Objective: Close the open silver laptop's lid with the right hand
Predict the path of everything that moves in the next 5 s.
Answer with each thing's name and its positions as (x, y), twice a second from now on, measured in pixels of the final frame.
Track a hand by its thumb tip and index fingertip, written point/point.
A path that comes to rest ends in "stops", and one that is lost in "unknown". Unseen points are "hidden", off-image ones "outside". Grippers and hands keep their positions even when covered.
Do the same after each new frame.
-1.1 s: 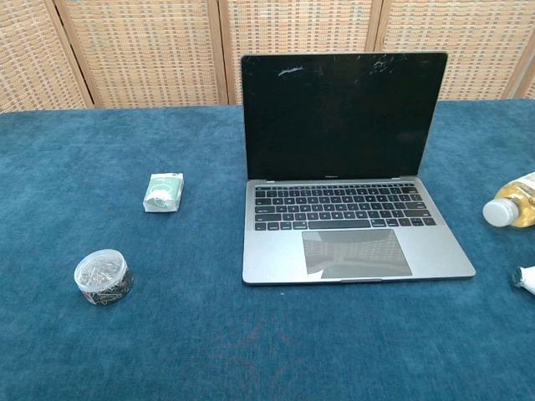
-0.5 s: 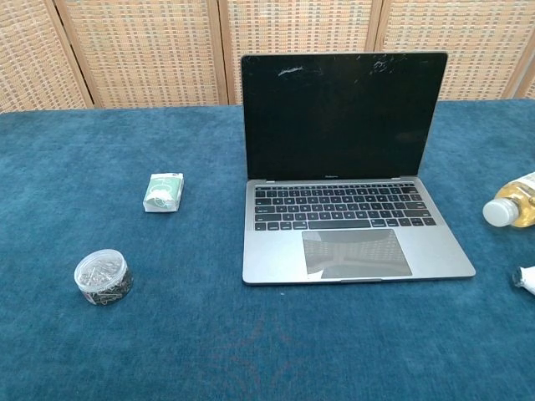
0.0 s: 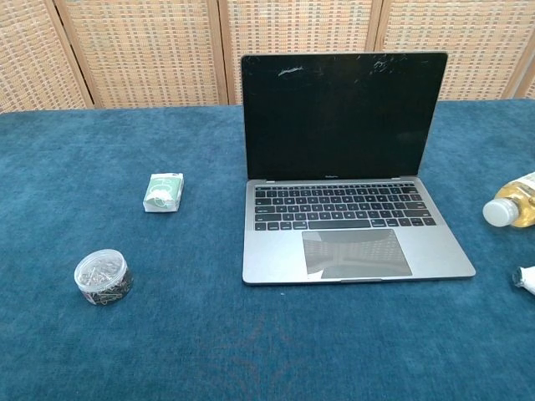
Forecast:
right robot hand: outside outside (521, 124)/(481, 16) (445, 72)/(401, 19) (381, 38)/(338, 31) (364, 40)/(330, 39) (362, 23)/(332, 31) (364, 28)/(340, 45) (362, 32)/(343, 55) (359, 31)/(342, 60) (366, 30)/(353, 68)

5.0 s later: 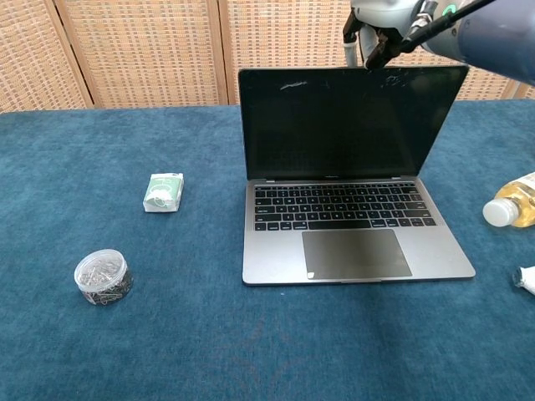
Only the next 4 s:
silver laptop: (348, 175) (349, 180) (349, 191) (349, 208) (349, 224) (349, 231) stops
right robot hand: (366, 30)/(353, 68) (384, 47)/(369, 82) (416, 63)/(399, 101) (423, 91)/(405, 129) (423, 128)/(404, 165) (434, 162)/(413, 196) (445, 190)/(424, 222) (444, 213)/(424, 242) (447, 194)/(428, 194)

